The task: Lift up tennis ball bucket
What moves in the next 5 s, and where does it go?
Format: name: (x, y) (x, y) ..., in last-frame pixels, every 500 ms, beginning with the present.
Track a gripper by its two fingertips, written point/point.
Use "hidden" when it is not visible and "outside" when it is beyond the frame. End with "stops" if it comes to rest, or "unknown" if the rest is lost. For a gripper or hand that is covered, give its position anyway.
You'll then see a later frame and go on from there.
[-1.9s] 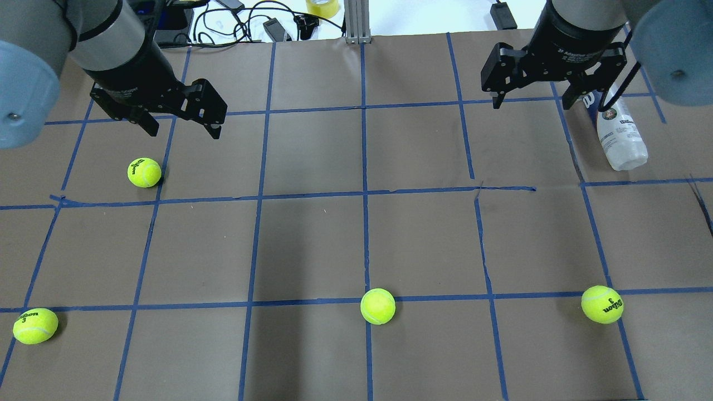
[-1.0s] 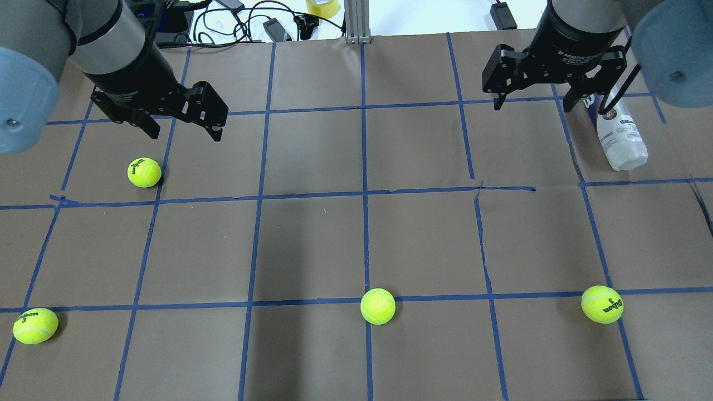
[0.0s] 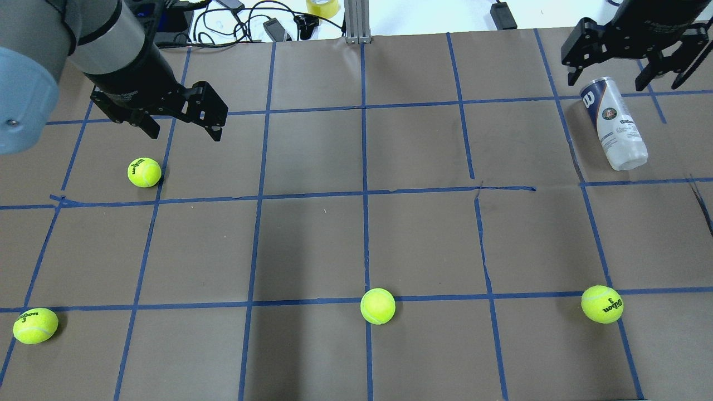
clear Wilson tennis ball can: (615, 124) (615, 124) (615, 124) (615, 124) (615, 124) (614, 124) (614, 125) (617, 124) (620, 124) (600, 102) (558, 90)
robot's right gripper: (577, 80)/(639, 85) (609, 73)/(666, 77) (597, 67)/(644, 65) (580, 86)/(622, 82) (585, 89)/(626, 84) (585, 94)/(624, 89) (574, 93)/(611, 90) (574, 97)/(610, 92) (581, 94)/(612, 88) (555, 69)/(585, 59) (502, 72)/(528, 55)

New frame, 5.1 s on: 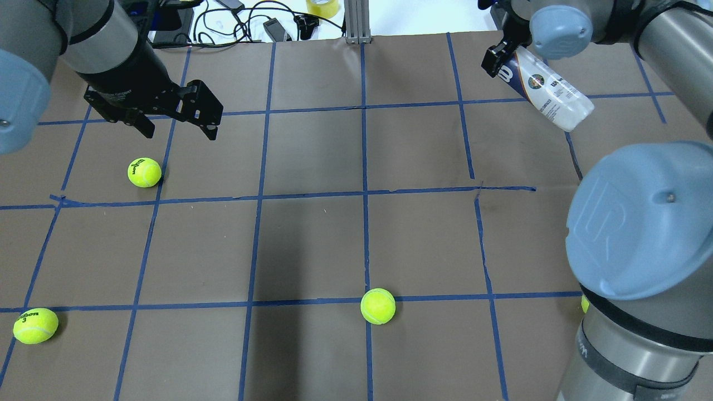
clear Wilson tennis ball can: (545, 89) (521, 86) (475, 83) (455, 97) (422, 112) (400, 123) (383, 131) (374, 136) stops
robot's left gripper: (155, 133)/(212, 134) (154, 133)/(212, 134) (153, 133)/(211, 134) (153, 133)/(211, 135) (153, 135)/(211, 137) (157, 137)/(213, 138) (145, 133)/(201, 133) (153, 136)/(206, 135) (196, 139)/(241, 134) (259, 146)/(291, 131) (291, 142)/(312, 121)
robot's right gripper: (491, 73)/(516, 55) (445, 84)/(459, 58) (419, 96)/(424, 68) (404, 114)/(406, 87) (374, 126)/(375, 98) (347, 138)/(349, 110) (335, 148)/(338, 116) (334, 134)/(338, 100) (361, 103)/(369, 68) (428, 87)/(446, 57) (475, 90)/(509, 61)

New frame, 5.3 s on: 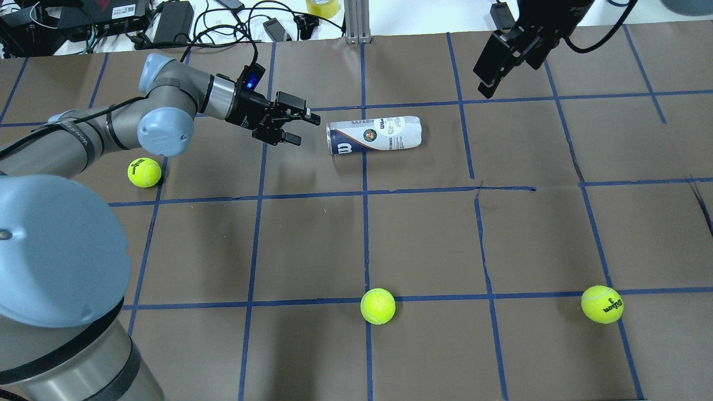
clear Wilson tennis ball can: (374, 136) (374, 136) (375, 136) (378, 134) (352, 124) (325, 114) (300, 109) (296, 118) (296, 121) (292, 121) (290, 120)
robot's left gripper: (300, 140)/(319, 121) (320, 136)/(332, 115) (340, 138)/(349, 124) (350, 119)/(351, 117) (357, 73)/(358, 71) (330, 80)/(332, 79) (306, 102)/(308, 102) (312, 106)/(313, 106) (308, 106)/(320, 108) (296, 91)/(335, 95) (267, 69)/(321, 72)
robot's right gripper: (485, 93)/(529, 67) (488, 107)/(543, 89) (499, 112)/(563, 104) (501, 112)/(567, 110) (500, 116)/(567, 114) (502, 121)/(569, 119) (510, 120)/(578, 118) (509, 119)/(578, 117) (509, 122)/(577, 120) stops

